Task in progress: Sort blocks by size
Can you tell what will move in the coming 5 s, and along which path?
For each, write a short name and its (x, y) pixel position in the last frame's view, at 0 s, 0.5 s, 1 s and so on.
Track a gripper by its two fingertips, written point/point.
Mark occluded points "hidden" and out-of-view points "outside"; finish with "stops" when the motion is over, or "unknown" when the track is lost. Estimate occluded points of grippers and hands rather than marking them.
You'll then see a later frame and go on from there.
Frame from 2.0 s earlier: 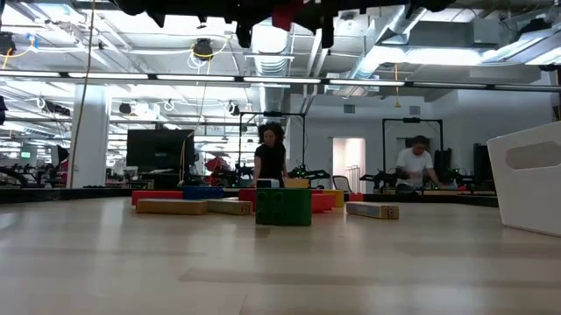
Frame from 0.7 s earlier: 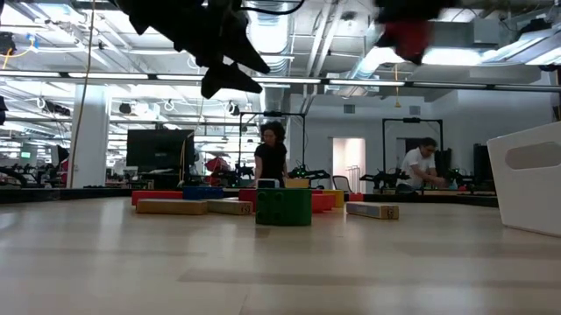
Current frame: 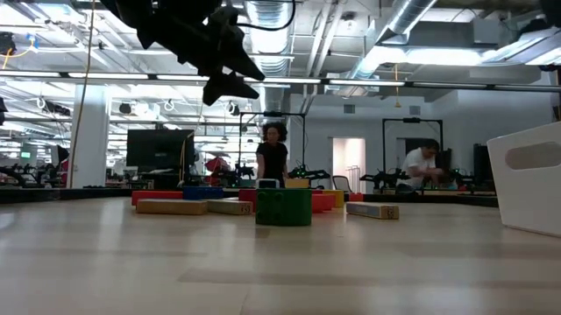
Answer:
red toy brick: hidden hidden hidden hidden hidden hidden hidden hidden hidden (208, 65) (256, 63)
robot's left gripper: (258, 97)/(263, 81) (255, 98)/(259, 81) (238, 94)/(234, 72) (24, 124)/(24, 105) outside outside outside outside (91, 119)/(105, 110) (210, 70)/(219, 61) (262, 71)/(268, 60)
robot's right gripper: outside outside outside (456, 72)/(459, 89) (429, 73)/(429, 88) (390, 64)/(393, 80) (388, 63)/(391, 78) (386, 62)/(390, 77) (384, 53)/(386, 73) (306, 36)/(316, 58) (273, 68)/(292, 84)

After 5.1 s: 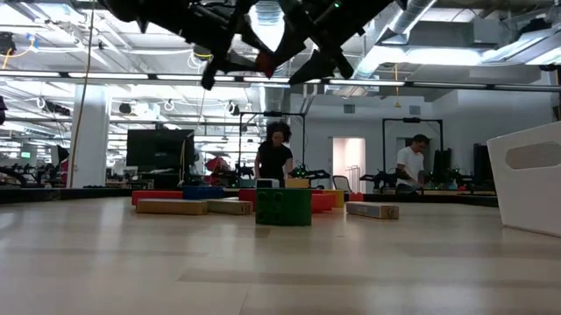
red toy brick: (266, 62) (280, 58) (281, 58) (381, 39) (547, 9) hidden hidden hidden hidden hidden hidden
robot's left gripper: (268, 69)/(275, 58) (282, 59)/(289, 48) (280, 66)/(287, 54) (264, 75)/(283, 44) (252, 81)/(269, 55) (254, 81)/(269, 54) (169, 101)/(154, 57) (10, 72)/outside outside outside outside
robot's right gripper: (270, 68)/(290, 83) (270, 65)/(288, 78) (274, 68)/(278, 72) (321, 67)/(324, 71) outside outside outside outside (535, 39)/(535, 53) (526, 44)/(526, 57) (525, 44)/(525, 56)

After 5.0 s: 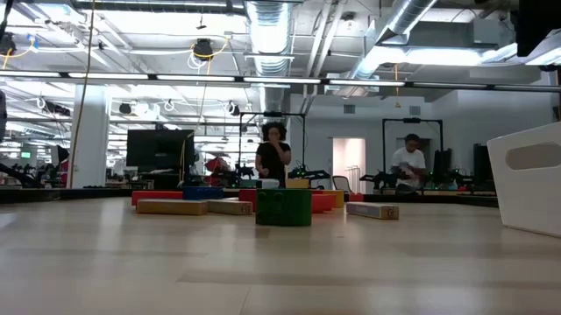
red toy brick: hidden hidden (151, 99) (220, 69) (229, 53) (237, 51) (243, 50) (245, 51) (311, 49) hidden hidden
robot's left gripper: outside outside (185, 107)/(176, 112) (232, 70)/(233, 72) (235, 57)/(236, 58) (246, 54)/(248, 54) (249, 50)/(250, 51) (247, 50)/(252, 51) (240, 61)/(248, 62) (245, 82)/(256, 74) (247, 83)/(255, 75)
robot's right gripper: (525, 44)/(525, 56) (509, 47)/(509, 59) (351, 28)/(361, 48) (262, 28)/(277, 61) (248, 23)/(261, 58) (230, 27)/(244, 60) (220, 34)/(235, 65) (225, 46)/(231, 59) (342, 50)/(345, 62) outside outside

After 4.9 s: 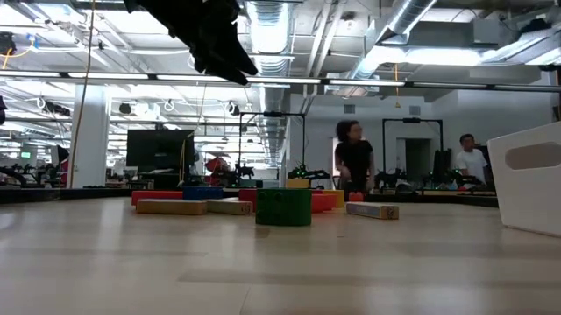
long wooden block: (373, 210) (373, 210) (373, 210) (373, 210) (372, 210) (373, 199) (382, 145) (539, 50) hidden hidden hidden
robot's left gripper: (247, 83)/(255, 75) (246, 86)/(252, 76) (245, 88)/(252, 70) (218, 98)/(230, 85) (199, 91)/(207, 81) (199, 91)/(205, 83) (200, 90)/(207, 82) (213, 77)/(223, 71) (218, 71)/(228, 65) (220, 72)/(230, 62) (215, 75)/(226, 56)
robot's right gripper: outside outside (506, 85)/(520, 101) (367, 155)/(386, 163) (353, 197)/(376, 198) (354, 212)/(369, 212) (370, 145)/(376, 149) outside/(556, 59) outside outside (354, 85)/(366, 100)

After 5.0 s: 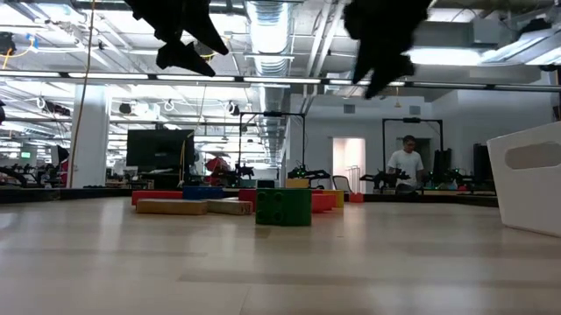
yellow toy brick: (330, 199) (330, 199) (330, 199) (330, 199) (329, 199) (329, 199) (374, 166) (528, 49) hidden hidden hidden
robot's left gripper: (215, 75)/(226, 56) (206, 73)/(221, 47) (202, 72)/(219, 45) (197, 74)/(215, 47) (195, 76)/(210, 50) (195, 75)/(210, 49) (212, 65)/(227, 51) (228, 47)/(240, 39) (236, 33)/(247, 25) (235, 37)/(246, 29) (233, 43)/(243, 35)
robot's right gripper: (354, 85)/(366, 100) (334, 151)/(345, 156) (314, 177)/(325, 177) (312, 197)/(323, 194) (313, 198)/(324, 198) (316, 199)/(325, 199) (369, 166)/(374, 168) (528, 46)/(530, 67) outside outside outside

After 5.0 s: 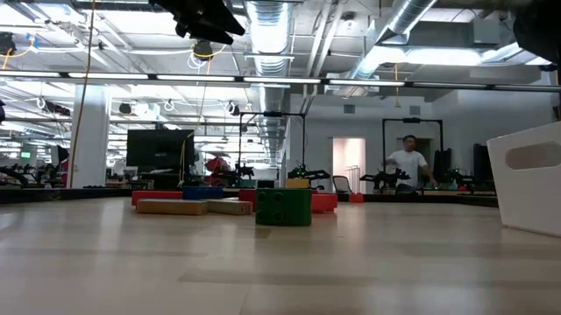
red toy brick: (323, 202) (323, 202) (323, 202) (323, 202) (323, 202) (396, 152) (469, 101) (542, 51) hidden hidden hidden
robot's left gripper: (233, 43)/(243, 35) (234, 44)/(245, 32) (218, 66)/(233, 49) (216, 62)/(231, 38) (206, 71)/(222, 49) (210, 70)/(223, 53) (223, 59)/(233, 50) (233, 48)/(241, 40) (250, 64)/(258, 53) (253, 84)/(258, 68) (245, 121)/(254, 103)
robot's right gripper: outside outside (345, 130)/(349, 138) (339, 185)/(329, 183) (332, 208)/(322, 203) (375, 201)/(371, 200) (421, 115)/(419, 122) outside outside outside (404, 77)/(409, 94)

